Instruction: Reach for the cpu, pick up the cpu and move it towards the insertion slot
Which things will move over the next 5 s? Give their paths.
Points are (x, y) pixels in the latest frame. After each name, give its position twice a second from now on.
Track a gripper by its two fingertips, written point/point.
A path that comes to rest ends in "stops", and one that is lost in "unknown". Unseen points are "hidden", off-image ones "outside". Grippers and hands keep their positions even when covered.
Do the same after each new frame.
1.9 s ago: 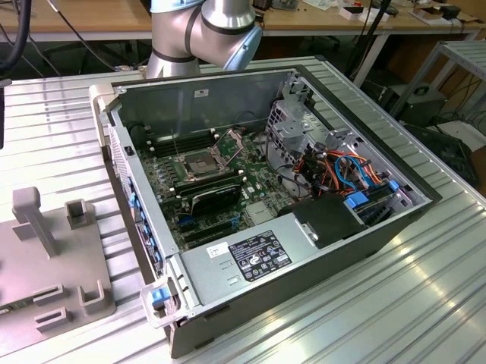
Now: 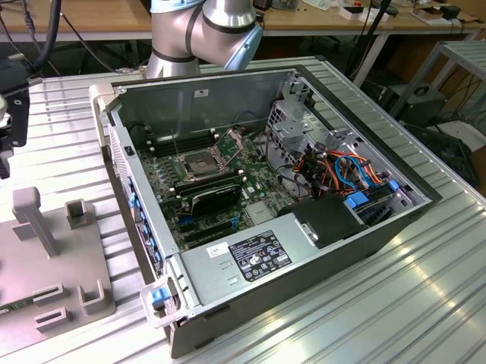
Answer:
square silver CPU: hidden (8, 170) (24, 165) (50, 160) (71, 157) (91, 153) (110, 149) (127, 147) (142, 144) (154, 142) (165, 140)
gripper: (9, 174)/outside (31, 170)/outside (52, 166)/(4, 173) (77, 161)/(31, 168) (96, 157)/(53, 164) (112, 154)/(71, 160) (132, 150)/(93, 156) (146, 148)/(108, 153) (161, 145)/(125, 150) (173, 142)/(139, 148) (184, 140)/(151, 145)

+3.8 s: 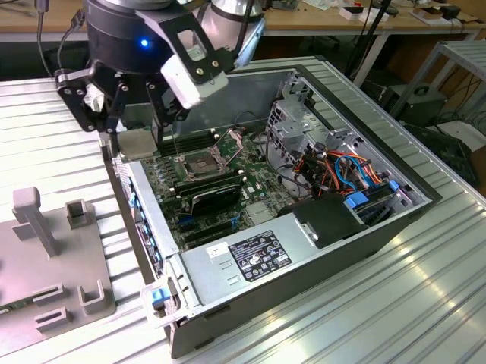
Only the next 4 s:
square silver CPU: (137, 145) (149, 143) (161, 141) (172, 139) (184, 136) (195, 134) (209, 130) (218, 127) (224, 126)
gripper: (156, 146)/(119, 151) (167, 144)/(132, 149) (180, 141)/(147, 146) (189, 140)/(157, 144) (198, 138)/(166, 143) (208, 136)/(177, 141) (221, 131)/(192, 135) (232, 127)/(205, 131) (234, 127)/(207, 131)

